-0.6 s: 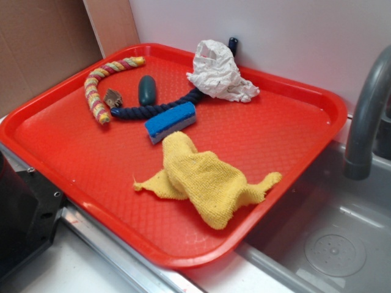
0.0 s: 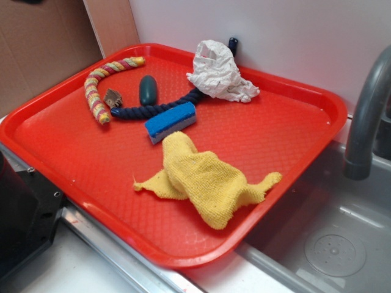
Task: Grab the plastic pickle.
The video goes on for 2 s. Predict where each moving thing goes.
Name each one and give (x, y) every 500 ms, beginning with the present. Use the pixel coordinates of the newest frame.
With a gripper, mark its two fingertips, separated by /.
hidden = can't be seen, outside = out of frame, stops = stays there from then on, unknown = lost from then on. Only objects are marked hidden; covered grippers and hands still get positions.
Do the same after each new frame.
dark green plastic pickle: (147, 91) (147, 91) (147, 91) (136, 90) (86, 32)
robot's right gripper: outside/(37, 6) (89, 65)/(133, 61) (128, 85)/(167, 84) (136, 96)/(162, 95) (96, 26)/(120, 27)

